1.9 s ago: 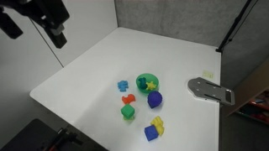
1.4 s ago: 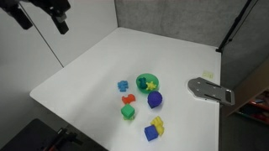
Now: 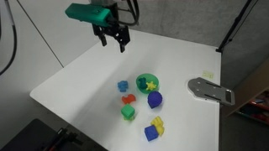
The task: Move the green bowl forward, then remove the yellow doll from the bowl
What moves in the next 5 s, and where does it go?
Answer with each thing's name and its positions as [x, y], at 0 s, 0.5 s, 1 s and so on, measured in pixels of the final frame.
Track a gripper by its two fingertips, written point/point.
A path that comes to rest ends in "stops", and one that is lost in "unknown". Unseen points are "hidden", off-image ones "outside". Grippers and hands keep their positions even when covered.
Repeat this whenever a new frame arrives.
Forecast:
green bowl: [148, 83] [148, 83] [148, 83] [148, 83] [148, 83] [148, 83] [148, 84] [148, 84] [148, 85] [144, 86] [136, 87]
yellow star-shaped doll: [151, 86] [151, 86] [151, 86] [151, 86] [151, 86] [151, 86] [151, 86] [152, 86] [151, 88] [147, 89] [139, 89]
dark teal toy: [142, 83] [142, 83] [142, 83] [142, 83] [142, 83] [142, 83] [143, 83] [143, 83] [143, 84] [140, 86] [131, 86]
gripper: [123, 52]/[106, 47] [132, 62]/[118, 55] [138, 69]/[126, 62] [139, 68]/[127, 62] [144, 69]/[132, 63] [145, 77]/[133, 73] [144, 82]/[132, 79] [142, 85]/[134, 83] [139, 84]/[138, 84] [135, 85]/[135, 85] [128, 86]/[127, 86]

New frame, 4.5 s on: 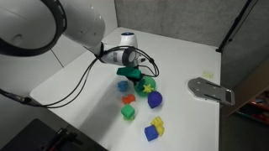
green bowl: [145, 86] [137, 86] [128, 87] [123, 89] stops
yellow star-shaped doll: [148, 89] [140, 89] [132, 90] [127, 90] stops
dark teal toy: [141, 86] [132, 86] [124, 87] [120, 88] stops
light blue toy: [123, 86] [121, 86] [118, 85] stops
orange toy: [129, 99] [125, 101] [121, 103] [118, 105] stops
gripper: [136, 85]/[135, 85] [128, 86]/[128, 86] [119, 87]/[118, 87] [114, 89]/[112, 89] [116, 87]/[107, 87] [125, 79]/[112, 78] [130, 81]/[117, 80] [131, 87]/[119, 85] [130, 89]/[122, 88] [129, 90]/[125, 89] [128, 89]/[127, 88]

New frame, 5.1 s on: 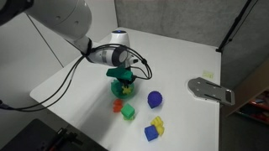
yellow star-shaped doll: [127, 89] [125, 81] [115, 72] [103, 73] [96, 78] [95, 84] [98, 84] [101, 86] stops
gripper: [128, 88]/[126, 88] [126, 78]/[124, 78] [117, 68]/[115, 68] [103, 69]/[101, 69] [94, 74]/[93, 74] [96, 81]/[94, 82] [98, 82]/[96, 82] [103, 82]/[99, 82] [108, 80]/[98, 80] [114, 74]/[102, 73] [121, 72]/[109, 70]

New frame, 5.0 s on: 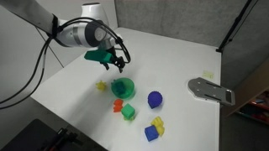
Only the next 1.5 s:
gripper: [121, 72]/[109, 70] [129, 73]/[115, 70] [130, 70]/[114, 66] [123, 55]/[104, 51]

